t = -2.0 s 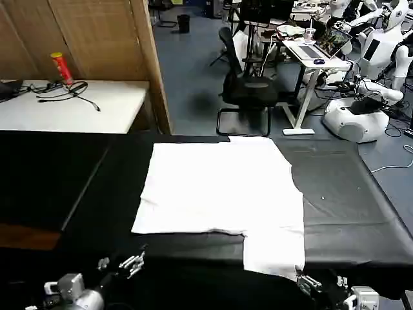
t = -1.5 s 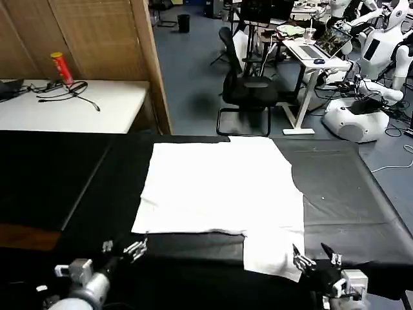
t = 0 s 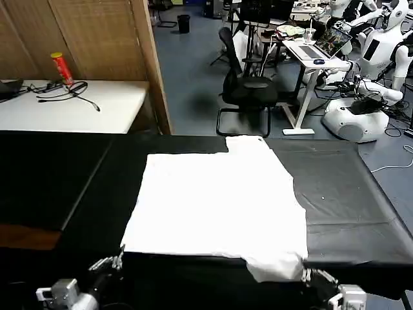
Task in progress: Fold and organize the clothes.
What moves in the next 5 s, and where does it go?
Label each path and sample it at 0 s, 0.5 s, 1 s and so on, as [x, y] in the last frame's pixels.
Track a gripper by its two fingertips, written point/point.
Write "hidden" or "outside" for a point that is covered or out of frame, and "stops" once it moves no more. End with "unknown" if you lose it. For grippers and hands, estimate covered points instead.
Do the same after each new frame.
white T-shirt: [224, 209] [223, 189] [223, 185] [221, 183] [220, 183] [220, 183] [219, 184] [220, 191] [219, 201] [217, 205] [217, 205]
robot's left gripper: [127, 245]/[127, 245] [133, 210]/[133, 210] [141, 195]/[141, 195] [128, 189]/[149, 189] [123, 194]/[145, 194] [135, 209]/[144, 208] [140, 213]/[140, 213] [132, 221]/[132, 221] [114, 237]/[138, 240] [105, 236]/[131, 239] [113, 183]/[135, 181]
robot's right gripper: [305, 228]/[305, 228] [301, 193]/[301, 193] [292, 183]/[292, 183] [270, 184]/[289, 184] [282, 201]/[303, 199] [286, 214]/[297, 213] [294, 218]/[296, 218] [304, 227]/[304, 227] [296, 245]/[318, 239] [293, 213]/[317, 208] [283, 158]/[304, 156]

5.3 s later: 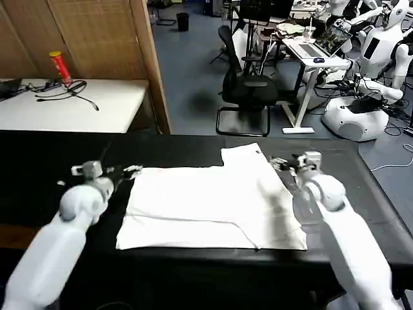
white T-shirt: [217, 205] [217, 205] [217, 205] [217, 207] [216, 209] [216, 211] [216, 213] [216, 215] [216, 215] [216, 214] [216, 209]
robot's left gripper: [126, 166]/[144, 164] [131, 169]/[148, 167] [142, 170]/[145, 170] [143, 167]/[144, 167] [136, 160]/[136, 160] [138, 181]/[138, 181] [138, 207]/[143, 209] [127, 209]/[148, 217] [123, 192]/[143, 192] [137, 196]/[137, 196] [142, 192]/[142, 192]
robot's right gripper: [264, 150]/[283, 149] [254, 151]/[271, 150] [260, 156]/[263, 156] [263, 146]/[263, 146] [274, 145]/[274, 145] [283, 176]/[284, 175] [283, 197]/[285, 196] [282, 191]/[303, 186] [277, 171]/[296, 171] [278, 176]/[281, 176] [291, 176]/[291, 176]

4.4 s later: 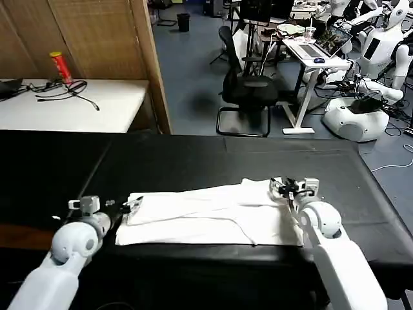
white T-shirt: [216, 215] [216, 210] [217, 208] [218, 207] [218, 207] [218, 207] [215, 207] [174, 205] [164, 204] [179, 204] [188, 205]
robot's left gripper: [135, 196]/[139, 196] [142, 194]/[142, 194] [134, 181]/[153, 183] [123, 179]/[143, 181] [126, 188]/[146, 186] [139, 198]/[144, 197] [149, 202]/[149, 202] [102, 190]/[102, 190] [107, 185]/[107, 185] [182, 192]/[182, 192] [202, 190]/[202, 190]
robot's right gripper: [274, 175]/[285, 175] [287, 175]/[287, 175] [280, 178]/[299, 178] [281, 177]/[301, 176] [279, 179]/[300, 178] [278, 178]/[299, 177] [277, 176]/[299, 174] [275, 177]/[297, 176] [277, 182]/[299, 181] [285, 191]/[308, 190] [281, 192]/[303, 192]

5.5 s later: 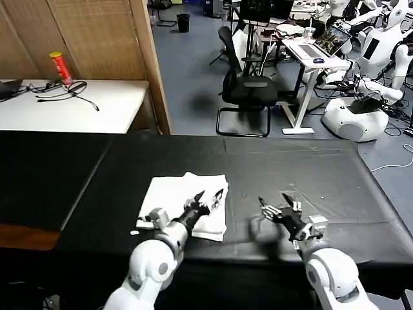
white T-shirt: [187, 205] [187, 205] [187, 205] [187, 205] [179, 203] [151, 200] [122, 198] [118, 199] [130, 203] [135, 204] [157, 200]
robot's left gripper: [206, 194]/[225, 193] [163, 180]/[184, 182] [141, 187]/[160, 187] [146, 195]/[153, 192] [149, 194]/[149, 194] [109, 177]/[109, 177] [88, 155]/[88, 155] [159, 184]/[181, 190] [155, 176]/[178, 184] [141, 183]/[165, 189] [131, 186]/[156, 191]
robot's right gripper: [263, 194]/[284, 191] [224, 196]/[244, 189] [222, 195]/[241, 188] [238, 180]/[259, 177] [242, 179]/[263, 176] [246, 182]/[267, 178] [244, 185]/[265, 182] [231, 195]/[251, 191] [186, 204]/[205, 200] [173, 195]/[188, 195] [182, 192]/[183, 192]

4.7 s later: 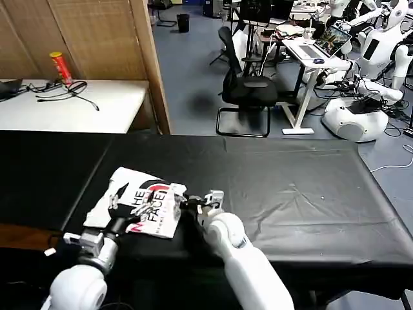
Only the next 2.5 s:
white T-shirt: [136, 204] [171, 198] [181, 198] [187, 198] stops
robot's left gripper: [135, 184]/[160, 190] [128, 187]/[153, 192] [125, 191]/[149, 194] [123, 199]/[148, 200] [117, 232]/[144, 231] [111, 255]/[139, 253]
robot's right gripper: [177, 193]/[179, 193] [196, 188]/[197, 187] [223, 189]/[240, 183] [244, 185]/[265, 176] [270, 216]/[297, 212] [285, 252]/[314, 253]

